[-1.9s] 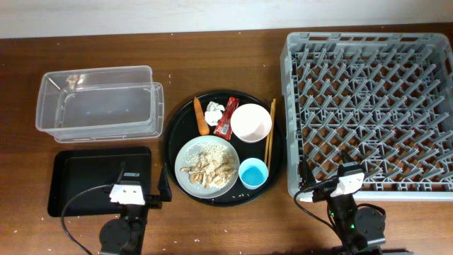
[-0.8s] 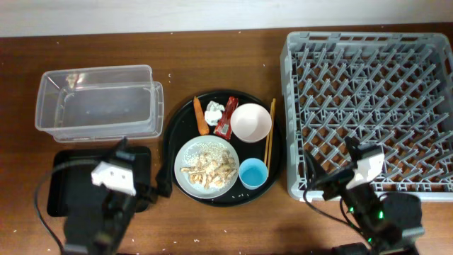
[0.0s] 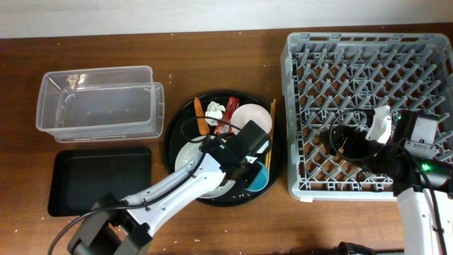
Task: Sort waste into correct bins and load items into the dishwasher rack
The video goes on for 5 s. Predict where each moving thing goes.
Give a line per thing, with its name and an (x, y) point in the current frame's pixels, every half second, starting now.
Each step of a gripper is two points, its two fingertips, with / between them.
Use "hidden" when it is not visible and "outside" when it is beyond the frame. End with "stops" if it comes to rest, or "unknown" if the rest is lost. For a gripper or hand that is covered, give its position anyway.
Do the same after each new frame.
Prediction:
blue cup: (255, 176) (236, 130) (244, 124) (383, 131) (371, 153) hidden (371, 153) (371, 153) (372, 153) (375, 151) (375, 151)
pale pink bowl: (251, 123) (251, 123) (251, 123) (251, 123) (251, 123) (251, 123) (349, 97) (384, 87) (370, 90) (335, 101) (334, 102)
wooden chopstick: (271, 139) (271, 139) (271, 139) (271, 139) (271, 139) (271, 139) (252, 139) (244, 139) stops
wooden chopstick: (268, 141) (268, 141) (268, 141) (268, 141) (268, 141) (268, 141) (248, 140) (241, 140) (241, 140) (241, 139) (244, 139)
robot's left gripper: (245, 170)/(245, 170) (224, 124)/(224, 124) (224, 122)/(225, 127) (214, 119)/(223, 124) (204, 120)/(227, 127) (85, 127)/(135, 123) (89, 153)/(138, 148) (90, 168)/(138, 163) stops
robot's right gripper: (321, 135)/(347, 148) (255, 143)/(262, 115) (251, 141)/(253, 124) (376, 140)/(392, 151) (304, 121)/(324, 122) (267, 126)/(271, 127) (394, 89)/(395, 89) (385, 95)/(385, 95) (384, 92)/(384, 92) (291, 107)/(314, 103) (242, 140)/(245, 140)

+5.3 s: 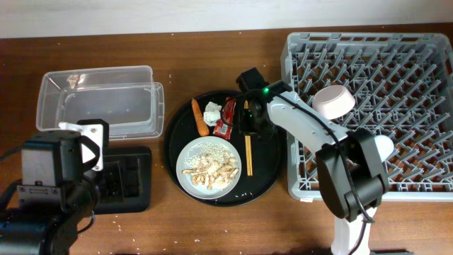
wooden chopstick: (249, 138) (247, 138) (277, 119) (307, 113) (303, 130) stops
wooden chopstick: (246, 138) (240, 138) (238, 138) (238, 138) (251, 137) (273, 135) (295, 133) (304, 132) stops
crumpled white napkin: (212, 113) (212, 113) (212, 113) (212, 113) (212, 113) (212, 113) (212, 113) (212, 113) (212, 113) (212, 115) (180, 116)
robot's left gripper: (90, 168)/(138, 164) (90, 168)/(138, 164) (90, 168)/(138, 164) (90, 168)/(138, 164) (90, 168)/(138, 164) (90, 168)/(138, 163) (90, 168)/(138, 164) (90, 168)/(138, 164) (106, 139)/(151, 136) (207, 109)/(221, 111) (123, 85)/(123, 85)
robot's right gripper: (249, 132)/(256, 132) (251, 133)/(257, 133) (250, 141)/(250, 141) (295, 109)/(306, 109) (238, 137)/(240, 137) (309, 106)/(310, 106) (305, 139)/(345, 134) (316, 160)/(351, 161) stops

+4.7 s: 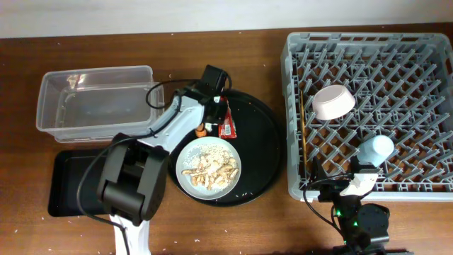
crumpled white napkin: (212, 117) (159, 116) (137, 115) stops
red wrapper: (226, 118) (226, 118) (228, 117) (182, 112) (108, 106) stops
orange carrot: (198, 119) (199, 118) (200, 118) (200, 118) (200, 118) (190, 108) (120, 183) (113, 183) stops
grey plate: (209, 168) (209, 168) (209, 168) (209, 168) (209, 168) (209, 168) (209, 168) (209, 168) (210, 146) (196, 133) (155, 160)
rice and food scraps: (211, 169) (211, 169) (211, 169) (211, 169) (211, 169) (211, 169) (211, 169) (211, 169) (207, 146) (189, 138) (143, 175)
robot's left gripper: (212, 113)/(212, 113) (123, 101)/(149, 97) (232, 125)/(236, 125) (130, 88)/(130, 88) (201, 125)/(215, 125) (191, 116)/(198, 114) (110, 197)/(125, 180) (237, 155)/(252, 160) (237, 159)/(238, 159) (228, 145)/(228, 145) (171, 162)/(171, 162)

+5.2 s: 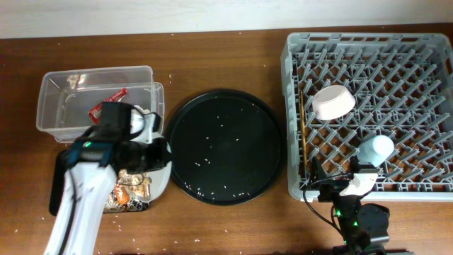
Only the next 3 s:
orange carrot: (115, 187) (115, 185) (114, 177) hidden hidden (113, 174) (113, 174)
grey plate: (142, 169) (184, 139) (289, 82) (314, 80) (311, 98) stops
rice and food scraps: (128, 188) (109, 186) (106, 183) stops
robot's left gripper: (172, 161)/(172, 161) (132, 150)/(132, 150) (271, 78)/(271, 78) (303, 85)/(313, 85) (108, 147)/(158, 151) (128, 164)/(167, 167) (130, 162)/(168, 164)

